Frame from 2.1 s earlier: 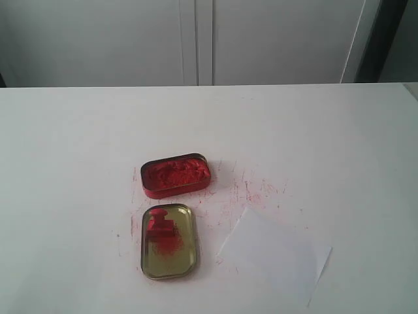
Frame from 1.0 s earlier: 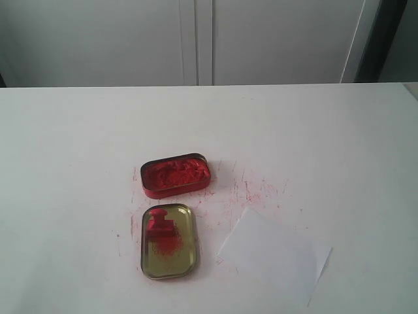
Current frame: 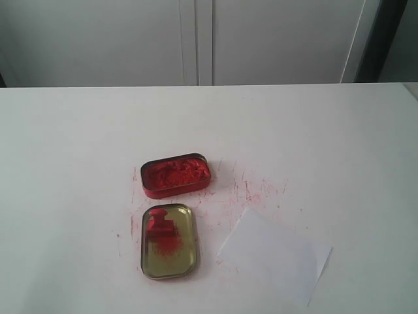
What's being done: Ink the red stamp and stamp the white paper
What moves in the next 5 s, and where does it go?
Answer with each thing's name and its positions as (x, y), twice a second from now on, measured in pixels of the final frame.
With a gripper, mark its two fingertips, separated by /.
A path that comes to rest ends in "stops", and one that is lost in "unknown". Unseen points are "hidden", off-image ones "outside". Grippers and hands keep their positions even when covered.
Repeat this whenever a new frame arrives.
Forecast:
robot's left gripper: outside outside outside outside (43, 175)/(45, 175) (95, 171)/(97, 172) (145, 179)/(146, 181) (155, 207)/(155, 209) (157, 198)/(158, 219) (162, 207)/(163, 230) (162, 218)/(162, 241)

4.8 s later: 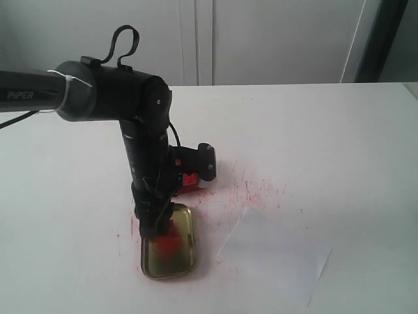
red stamp: (160, 224) (160, 226) (156, 229) (155, 211) (143, 198) (131, 185) (148, 162) (159, 162) (164, 166) (166, 162) (166, 164)
robot's left gripper: (163, 215)/(163, 237) (164, 221)/(164, 234) (159, 224)/(159, 236) (156, 206)/(159, 217) (154, 193)/(158, 204) (131, 178)/(136, 187) (149, 143)/(154, 151) (158, 156)/(163, 163) (165, 164)/(169, 171) (168, 150)/(172, 157) (166, 160)/(169, 167)

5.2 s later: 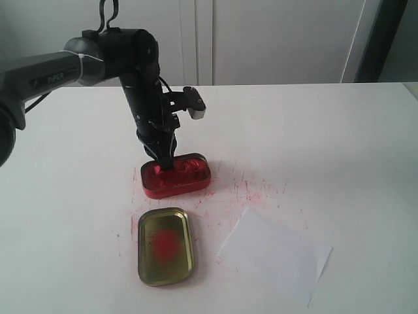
red stamp: (166, 167) (169, 171) (169, 171) (169, 171) (164, 161) (160, 154) (156, 157) (154, 161) (154, 163) (158, 164) (160, 162)
red ink tin: (176, 176) (176, 176) (176, 176) (176, 176) (169, 167) (165, 162) (161, 165) (159, 168) stops
robot's left gripper: (167, 162)/(170, 170) (169, 171)/(172, 179) (169, 171)/(172, 178) (169, 170)/(173, 177) (163, 155)/(166, 162) (161, 150)/(164, 157) (160, 152)/(163, 159) (154, 161)/(156, 168) (157, 159)/(159, 166) (157, 160)/(159, 167) (159, 156)/(160, 165)

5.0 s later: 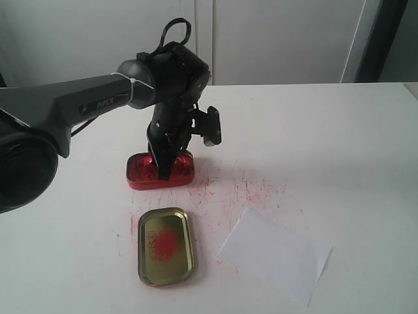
red stamp: (160, 162) (157, 154) (177, 150) (211, 164) (243, 187) (267, 220) (274, 243) (270, 244) stops
robot's left gripper: (159, 156)/(160, 165) (158, 148)/(158, 157) (176, 145)/(178, 153) (218, 160)/(221, 168) (245, 178)/(247, 187) (262, 230)/(263, 241) (283, 233)/(286, 244) (273, 239)/(275, 250) (276, 236)/(278, 247) (272, 250)/(273, 261) (271, 250)/(273, 261)

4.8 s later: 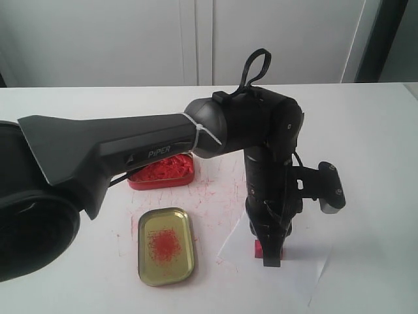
red stamp: (268, 245) (268, 245) (268, 245) (270, 235) (260, 234) (252, 235) (254, 232) (255, 221) (246, 207) (244, 193) (241, 179)
white paper sheet: (276, 254) (276, 254) (276, 254) (276, 245) (266, 244) (258, 245) stops
robot's left gripper: (271, 250)/(273, 261) (271, 250)/(273, 261) (274, 244)/(276, 255) (275, 232)/(277, 243) (271, 228)/(272, 239) (259, 231)/(259, 243) (259, 227)/(258, 239) (263, 217)/(262, 229) (248, 202)/(252, 212) (249, 181)/(256, 186) (254, 157)/(261, 158)

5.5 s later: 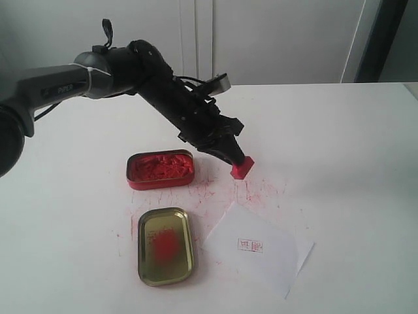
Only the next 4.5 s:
red stamp: (238, 165) (235, 174) (232, 181) (232, 181) (231, 183) (225, 181) (221, 180) stops
robot's left gripper: (238, 163)/(245, 163) (237, 177)/(244, 176) (231, 178)/(238, 178) (231, 178)/(238, 177) (228, 177)/(242, 176) (215, 167)/(229, 169) (207, 164)/(221, 168) (209, 160)/(210, 161) (207, 157)/(209, 158) (163, 146)/(165, 147)

